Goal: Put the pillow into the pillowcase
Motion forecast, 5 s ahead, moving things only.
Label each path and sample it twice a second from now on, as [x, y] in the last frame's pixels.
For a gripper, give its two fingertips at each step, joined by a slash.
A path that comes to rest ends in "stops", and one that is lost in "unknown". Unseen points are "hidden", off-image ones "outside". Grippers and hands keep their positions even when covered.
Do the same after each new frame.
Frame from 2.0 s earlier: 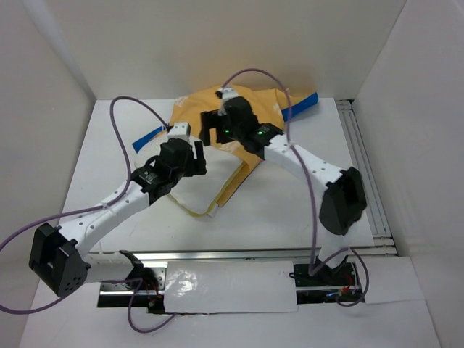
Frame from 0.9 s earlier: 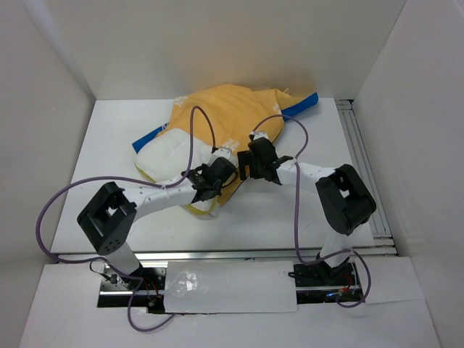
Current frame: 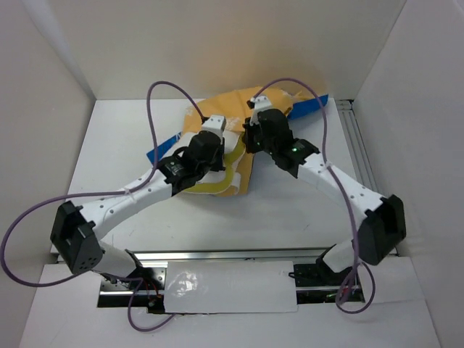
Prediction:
white pillow with yellow band: [227, 140] [245, 159] [263, 178] [272, 191] [263, 196] [262, 196] [262, 195] [261, 196] [255, 185] [251, 174] [248, 164]
orange printed pillowcase: [239, 132] [261, 156] [284, 180] [299, 198] [299, 203] [299, 203] [299, 203] [299, 202] [265, 183] [260, 173] [256, 164]
robot's left gripper: [222, 155]/[222, 155] [231, 134]/[231, 134] [234, 159]/[234, 159] [207, 172]/[225, 172] [186, 176]/[210, 172] [203, 150]/[224, 147] [224, 155]/[224, 155] [220, 159]/[220, 159] [214, 150]/[214, 150] [219, 145]/[219, 145] [201, 174]/[225, 168]
robot's right gripper: [242, 139]/[242, 139] [227, 146]/[227, 146] [227, 167]/[227, 167] [219, 182]/[229, 163] [243, 149]/[267, 144] [249, 134]/[271, 134] [252, 141]/[256, 141] [239, 136]/[239, 136] [196, 122]/[196, 122] [189, 115]/[189, 115] [181, 139]/[199, 133]

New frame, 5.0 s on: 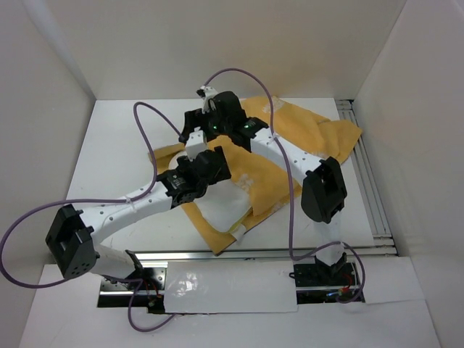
white pillow with yellow band: [248, 164] [246, 164] [246, 163] [245, 152] [245, 146] [245, 145] [249, 144] [258, 143] [267, 141] [275, 149] [279, 167]
orange printed pillowcase: [256, 164] [255, 164] [254, 163] [250, 153] [248, 148] [247, 147] [251, 148] [262, 149] [272, 150] [284, 157] [290, 171]
robot's left gripper: [201, 172]/[225, 166] [203, 196]/[227, 200] [203, 214]/[225, 223] [213, 201]/[233, 216] [229, 198]/[229, 198] [227, 195]/[227, 195] [232, 195]/[232, 195] [234, 193]/[234, 193] [238, 157]/[238, 157] [242, 148]/[242, 148] [211, 180]/[231, 180]
robot's right gripper: [180, 139]/[198, 132] [240, 157]/[263, 155] [259, 182]/[282, 183] [255, 154]/[276, 155] [264, 173]/[286, 172] [258, 194]/[280, 189] [253, 197]/[275, 192] [270, 180]/[270, 180] [247, 159]/[247, 159] [248, 163]/[248, 163] [232, 199]/[244, 184]

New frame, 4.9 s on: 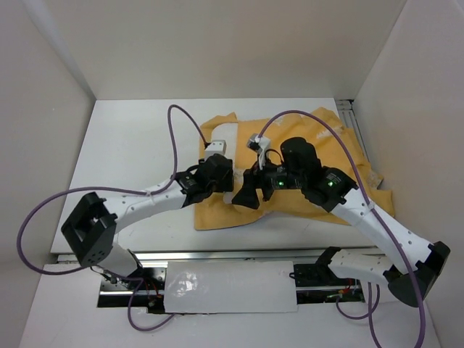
white pillow with yellow band: [279, 167] [277, 169] [276, 171] [276, 171] [276, 172] [276, 173] [269, 163] [260, 149] [253, 148] [245, 154] [247, 155]
orange printed pillowcase: [290, 171] [290, 173] [291, 174] [291, 174] [291, 174] [291, 175] [275, 164] [251, 157] [240, 156] [239, 155] [245, 160]
robot's left gripper: [216, 179]/[231, 180] [197, 169]/[219, 166] [211, 157]/[227, 152] [224, 157]/[224, 157] [223, 158]/[223, 158] [224, 159]/[224, 159] [222, 162]/[222, 162] [226, 149]/[226, 149] [215, 154]/[215, 154] [203, 169]/[203, 169] [198, 175]/[213, 170]
robot's right gripper: [232, 200]/[242, 186] [233, 146]/[256, 140] [239, 134]/[254, 131] [240, 138]/[256, 135] [234, 149]/[252, 145] [252, 149]/[252, 149] [220, 123]/[220, 123] [197, 126]/[197, 126] [194, 133]/[194, 133] [196, 141]/[196, 141] [195, 156]/[209, 151]

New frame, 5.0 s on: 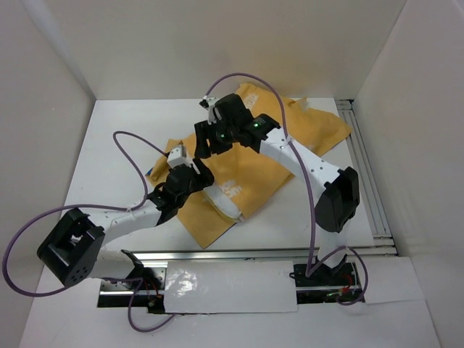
white pillow with yellow band: [247, 155] [247, 155] [247, 155] [246, 154] [244, 150] [234, 139] [229, 137] [229, 136] [235, 135] [230, 137] [218, 146]
orange printed pillowcase: [245, 159] [245, 159] [245, 159] [245, 159] [244, 155] [234, 151] [230, 150] [229, 150] [231, 147] [215, 150] [216, 159]
robot's left gripper: [198, 175]/[213, 170] [191, 187]/[206, 186] [185, 204]/[198, 201] [152, 211]/[166, 201] [157, 207]/[169, 199] [179, 177]/[190, 172] [189, 166]/[201, 159] [192, 161]/[206, 152] [201, 149]/[213, 143] [175, 153]/[175, 153] [170, 172]/[170, 172]
robot's right gripper: [195, 156]/[209, 151] [234, 162]/[257, 158] [232, 207]/[253, 193] [207, 192]/[221, 172] [212, 170]/[212, 170] [216, 128]/[217, 128] [212, 135]/[212, 134] [208, 135]/[208, 135] [214, 130]/[214, 130] [221, 131]/[221, 131] [212, 147]/[212, 147]

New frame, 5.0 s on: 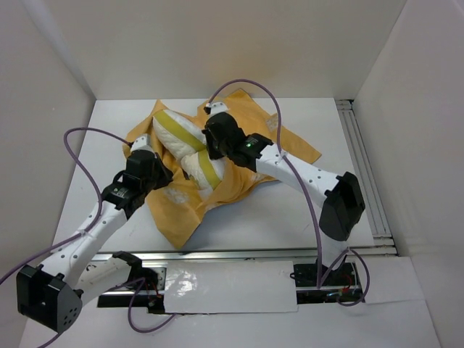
white pillow with yellow band: [218, 146] [226, 145] [234, 147] [232, 145] [230, 142] [230, 143] [229, 144] [228, 146] [228, 149] [226, 154] [226, 154]
orange printed pillowcase: [215, 159] [220, 159] [231, 159] [229, 158] [225, 158] [225, 158] [228, 154] [232, 150] [231, 154] [227, 160] [227, 161]
robot's left gripper: [170, 172]/[170, 172] [151, 175]/[153, 174] [161, 179]/[161, 179] [184, 190]/[192, 188] [194, 198]/[206, 190] [201, 192]/[201, 192] [177, 180]/[177, 180] [176, 188]/[176, 188] [177, 188]/[177, 188] [171, 210]/[185, 203] [148, 203]/[167, 187]
robot's right gripper: [212, 147]/[212, 147] [213, 151]/[213, 151] [214, 173]/[214, 173] [208, 160]/[208, 160] [205, 158]/[205, 158] [206, 158]/[206, 158] [211, 156]/[211, 156] [196, 167]/[196, 167] [184, 175]/[201, 174] [179, 182]/[198, 167] [160, 169]/[175, 150]

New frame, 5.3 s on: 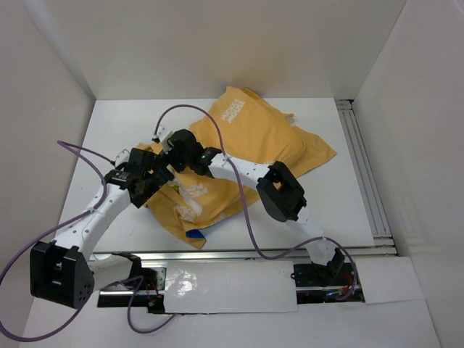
white pillow with yellow band: [226, 154] [228, 155] [232, 157] [239, 173] [244, 186] stops
orange printed pillowcase: [227, 161] [228, 162] [234, 164] [238, 178] [241, 189] stops
robot's left gripper: [147, 198]/[164, 182] [158, 191]/[164, 183] [143, 183]/[143, 183] [135, 159]/[135, 159] [140, 163]/[152, 153] [162, 181]/[171, 176] [160, 198]/[168, 195] [163, 193]/[163, 193] [161, 166]/[162, 166] [160, 177]/[173, 174] [164, 180]/[164, 180]
robot's right gripper: [163, 172]/[176, 154] [172, 163]/[172, 163] [185, 163]/[185, 163] [195, 163]/[195, 163] [183, 156]/[200, 146] [191, 156]/[206, 146] [188, 183]/[204, 170] [185, 184]/[199, 174] stops

